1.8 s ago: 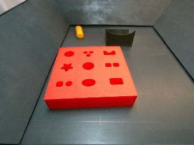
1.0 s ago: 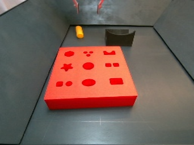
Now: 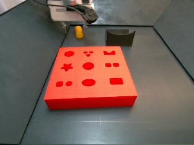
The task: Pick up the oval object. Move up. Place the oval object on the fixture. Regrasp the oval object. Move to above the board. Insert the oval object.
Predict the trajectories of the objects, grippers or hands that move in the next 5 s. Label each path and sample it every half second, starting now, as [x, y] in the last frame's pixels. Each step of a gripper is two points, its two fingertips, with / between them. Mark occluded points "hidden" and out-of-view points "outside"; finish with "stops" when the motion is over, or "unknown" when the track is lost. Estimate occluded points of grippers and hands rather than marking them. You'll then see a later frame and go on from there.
yellow oval peg: [79, 32] [79, 32] [79, 32] [79, 31] [78, 31] [77, 30] [76, 24] [75, 17] [74, 9] [73, 2] [77, 0]
gripper: [84, 33]/[69, 34] [88, 36]/[73, 36] [85, 35]/[69, 35] [81, 35]/[74, 35] [80, 36]/[73, 36] [81, 33]/[74, 33] [81, 27]/[74, 28] [81, 21]/[73, 22] [80, 13]/[72, 13] [79, 1]/[71, 1] [83, 1]/[74, 1]

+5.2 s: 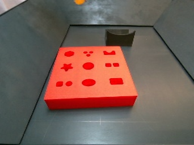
yellow oval peg: [80, 0] [88, 1] [96, 2] [104, 2] [112, 3] [119, 4] [120, 16] [120, 23] [119, 30] [119, 34] [119, 34]
gripper: [86, 2]/[77, 2] [95, 3]/[85, 4] [104, 4]/[94, 5] [111, 4]/[102, 4] [118, 4]/[109, 4] [127, 3]/[117, 4] [126, 15]/[118, 15] [125, 31]/[117, 30] [125, 34]/[117, 34] [132, 28]/[113, 27] [135, 13]/[115, 12]

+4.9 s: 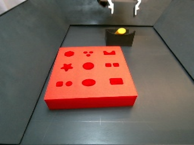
gripper: [135, 16]/[115, 15] [139, 4]/[117, 2] [139, 2]/outside [138, 2]/outside [137, 1]/outside outside outside [133, 2]/[113, 1] [130, 17]/[111, 16] [128, 29]/[110, 29] [128, 32]/[111, 32]

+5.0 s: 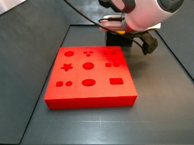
yellow oval peg: [119, 34] [124, 23] [129, 12] [133, 3] hidden hidden hidden hidden hidden [96, 4] [94, 22]
gripper: [128, 32]/[111, 32] [125, 30]/[117, 30] [132, 15]/[124, 15] outside outside outside outside outside outside outside [105, 24]/[86, 22]

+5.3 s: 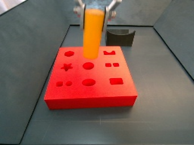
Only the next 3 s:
yellow oval peg: [93, 34] [93, 45] [91, 56] [87, 64] [87, 67] [89, 68] [89, 73]
gripper: [104, 32]/[86, 30] [103, 42]/[86, 40] [100, 54]/[84, 52] [96, 61]/[81, 60] [96, 64]/[81, 62] [99, 64]/[84, 63] [98, 69]/[83, 68]

